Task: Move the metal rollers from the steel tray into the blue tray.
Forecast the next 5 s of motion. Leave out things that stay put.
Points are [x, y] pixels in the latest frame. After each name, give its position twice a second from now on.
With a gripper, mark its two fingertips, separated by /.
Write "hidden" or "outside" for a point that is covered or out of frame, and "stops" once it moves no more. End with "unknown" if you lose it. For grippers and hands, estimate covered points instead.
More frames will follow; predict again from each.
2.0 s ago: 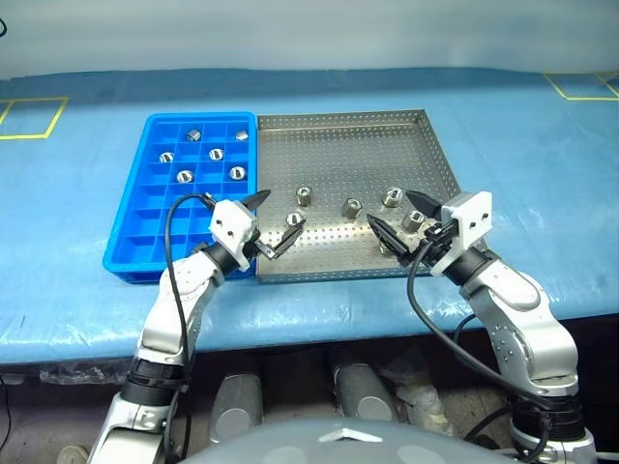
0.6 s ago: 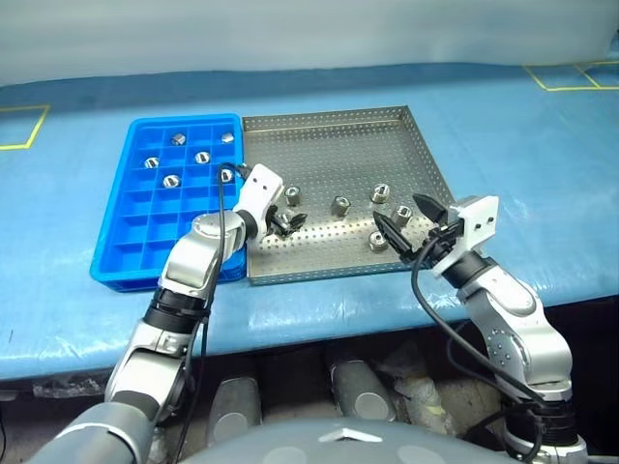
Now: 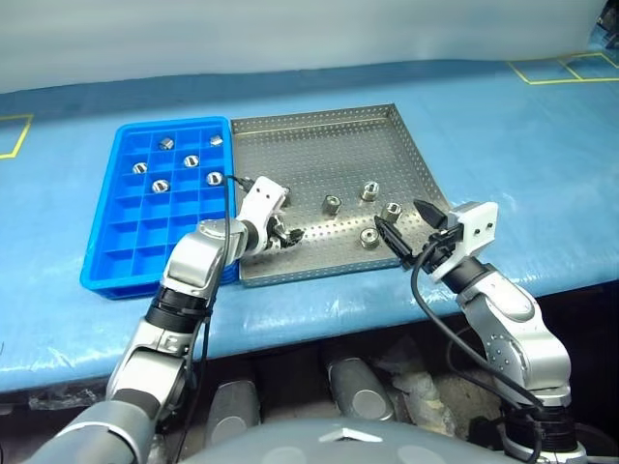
metal roller: [276, 226] [279, 228] [164, 130] [152, 168] [152, 190] [142, 203] [124, 213] [106, 223] [99, 228] hidden hidden
metal roller: [283, 197] [281, 197] [297, 196] [310, 196] [307, 196] hidden hidden hidden [258, 197] hidden hidden
metal roller: [332, 205] [330, 204] [344, 206] [357, 209] [355, 208] [345, 207] [330, 205] [314, 203] [309, 203] [318, 204] [334, 206]
metal roller: [369, 238] [368, 237] [383, 243] [394, 246] [392, 245] [382, 242] [368, 239] [354, 235] [349, 233] [357, 235] [371, 239]
left gripper: [272, 220]/[304, 233] [274, 222]/[294, 230] [161, 130]/[189, 136] [144, 167]/[167, 169] [142, 188]/[166, 187] [165, 191]/[196, 188] [205, 187]/[242, 186] [245, 184]/[287, 184] [251, 191]/[279, 189] [222, 189]/[245, 189] [175, 181]/[196, 180]
right gripper: [374, 216]/[414, 200] [374, 216]/[414, 201] [351, 209]/[386, 189] [342, 213]/[378, 195] [345, 215]/[381, 197] [350, 220]/[387, 202] [357, 225]/[395, 209] [363, 230]/[403, 216] [365, 229]/[405, 215] [358, 225]/[397, 210] [346, 223]/[382, 205]

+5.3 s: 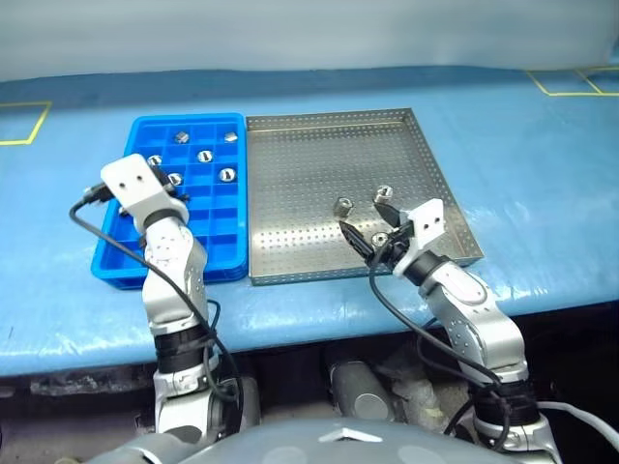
metal roller: hidden hidden hidden [165, 193] [156, 198] [131, 212] [92, 234] [90, 235] [106, 225] hidden [144, 203]
metal roller: hidden hidden hidden hidden [147, 250] [123, 267] [89, 294] [87, 296] [100, 285] [128, 263] [132, 259]
metal roller: [343, 207] [355, 209] [358, 210] [361, 211] [357, 209] [338, 207] [313, 207] [299, 203] [291, 201] hidden [168, 224]
metal roller: [380, 242] hidden hidden hidden [392, 246] [373, 241] [344, 233] [343, 233] [354, 236] [378, 242] [383, 244]
left gripper: [147, 176]/[166, 175] [143, 202]/[170, 198] [145, 203]/[181, 197] [147, 205]/[192, 196] [244, 160]/[286, 172] [296, 165]/[334, 183] [306, 196]/[337, 203] [292, 196]/[316, 199] [239, 198]/[259, 199] [168, 206]/[190, 205] [169, 196]/[204, 194]
right gripper: [339, 221]/[373, 202] [329, 221]/[364, 202] [326, 221]/[360, 202] [323, 220]/[357, 201] [351, 201]/[389, 189] [382, 199]/[425, 190] [404, 209]/[451, 204] [400, 206]/[446, 201] [384, 203]/[428, 196] [363, 202]/[403, 190] [360, 204]/[400, 191]

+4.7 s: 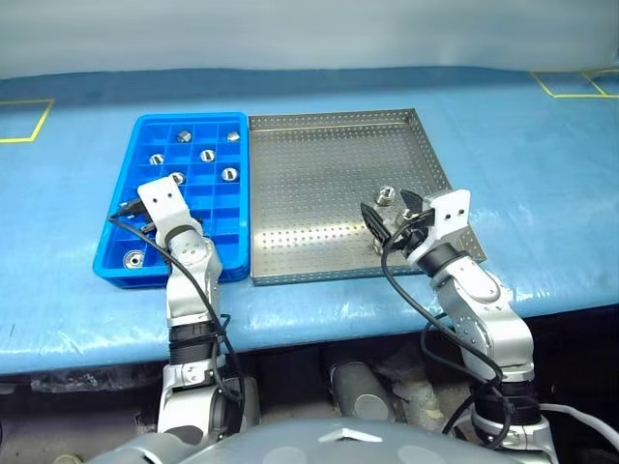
metal roller: hidden [144, 203] [142, 205] [155, 199] [158, 197] [184, 187] [221, 178] [258, 169] [268, 166] [262, 166] [262, 166]
metal roller: [133, 259] [132, 259] [128, 253] [139, 246] [142, 245] hidden hidden [246, 202] [242, 202] [237, 203] [237, 203]
metal roller: hidden [168, 224] [167, 223] [182, 218] [184, 217] [208, 208] [241, 200] [274, 193] stops
metal roller: [383, 244] [383, 244] [382, 242] [392, 245] [355, 210] [295, 150] [296, 161] [297, 172] [292, 177] [287, 176] [286, 176]
left gripper: [165, 211]/[188, 209] [171, 187]/[216, 184] [225, 169]/[267, 180] [263, 183]/[303, 209] [242, 173]/[285, 196] [169, 196]/[221, 197] [160, 203]/[213, 201] [152, 210]/[205, 205] [157, 206]/[210, 205] [167, 206]/[219, 208] [171, 210]/[222, 211]
right gripper: [361, 202]/[400, 189] [360, 206]/[400, 192] [364, 241]/[397, 226] [371, 247]/[399, 235] [339, 215]/[365, 201] [280, 154]/[306, 141] [281, 163]/[306, 154] [281, 171]/[306, 166] [286, 172]/[311, 157] [280, 177]/[300, 154] [273, 191]/[291, 171]

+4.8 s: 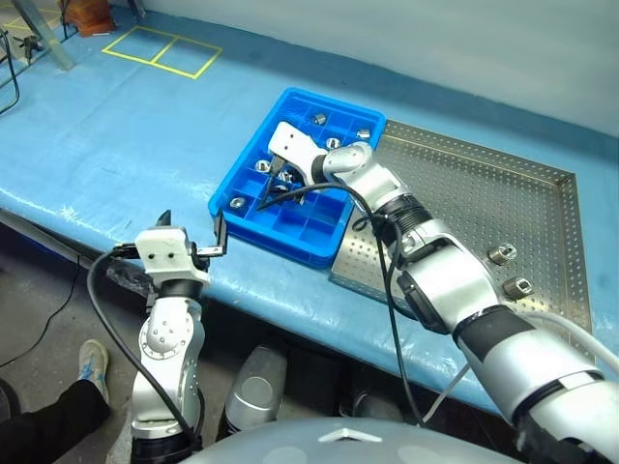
metal roller: [237, 203] [236, 203] [235, 203] [241, 202] [251, 200] [255, 199] [258, 199] [261, 198] [266, 197] [277, 194] [277, 193]
metal roller: [279, 191] [278, 191] [278, 191] [284, 190] [295, 190] [298, 190] [301, 190] [304, 189] [308, 190] [319, 189] [319, 188]
metal roller: [286, 176] hidden hidden hidden hidden hidden hidden hidden hidden hidden [330, 175]
left gripper: [169, 210]/[221, 211] [174, 210]/[225, 212] [178, 211]/[229, 214] [174, 215]/[224, 215] [168, 220]/[218, 217] [168, 220]/[218, 217] [168, 220]/[218, 217] [167, 220]/[218, 218] [166, 221]/[217, 218] [162, 221]/[213, 216] [165, 216]/[217, 212]
right gripper: [274, 190]/[293, 169] [272, 193]/[289, 174] [270, 195]/[284, 178] [271, 197]/[285, 180] [277, 193]/[295, 181] [285, 194]/[301, 182] [293, 195]/[307, 183] [299, 196]/[311, 184] [303, 197]/[314, 184] [319, 203]/[319, 182] [323, 198]/[318, 175]

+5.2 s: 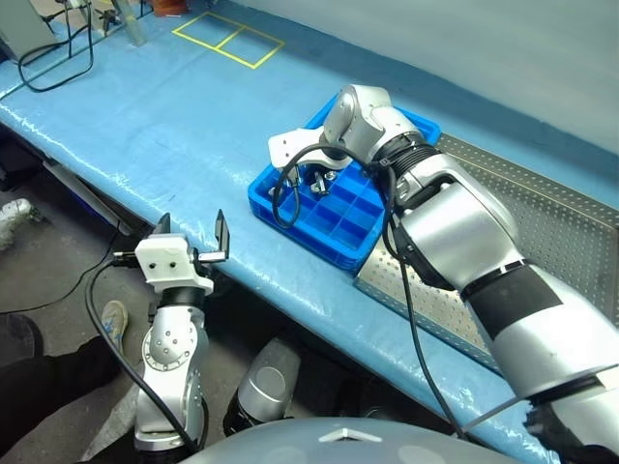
metal roller: [274, 192] [274, 192] [275, 192] [277, 192] [281, 191] [287, 191] [290, 191] [282, 191] [279, 190] [282, 190] [288, 190]
metal roller: [316, 188] [317, 187] [318, 187] [320, 187] [323, 187] [327, 188] [330, 190] [322, 188] [320, 187] [323, 186] [329, 188]
right gripper: [321, 193]/[316, 171] [316, 192]/[320, 177] [317, 192]/[322, 178] [319, 192]/[324, 179] [323, 193]/[327, 180] [325, 198]/[329, 181] [330, 203]/[329, 179] [324, 203]/[322, 177] [321, 200]/[322, 178] [321, 195]/[326, 179] [327, 198]/[332, 181]

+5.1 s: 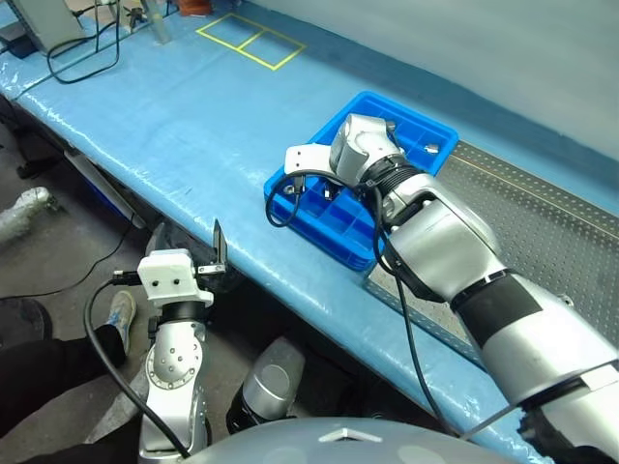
metal roller: hidden hidden hidden hidden hidden hidden hidden [315, 154] [292, 155] [274, 156] [277, 156]
metal roller: [289, 189] [295, 189] [289, 188] [294, 188] [300, 188] [303, 188] [300, 188] [285, 185] [264, 188] [247, 190] [250, 190]
metal roller: [330, 188] [335, 189] [331, 185] [334, 186] [338, 188] [341, 188] [342, 176] [337, 149] [318, 147] [304, 145] [308, 142]
metal roller: hidden hidden hidden hidden hidden hidden hidden [339, 164] [317, 163] [300, 162] [303, 162]
left gripper: [163, 223]/[217, 218] [162, 224]/[216, 219] [170, 205]/[227, 204] [172, 200]/[233, 204] [177, 207]/[238, 212] [179, 206]/[239, 211] [186, 194]/[245, 203] [199, 180]/[257, 194] [211, 178]/[267, 194] [220, 179]/[274, 196] [220, 186]/[272, 203]
right gripper: [328, 198]/[333, 181] [330, 205]/[334, 180] [329, 193]/[334, 177] [331, 194]/[337, 178] [334, 195]/[340, 180] [336, 196]/[344, 180] [339, 188]/[344, 168] [337, 162]/[338, 141] [322, 156]/[321, 138] [307, 151]/[310, 136] [300, 147]/[316, 133]

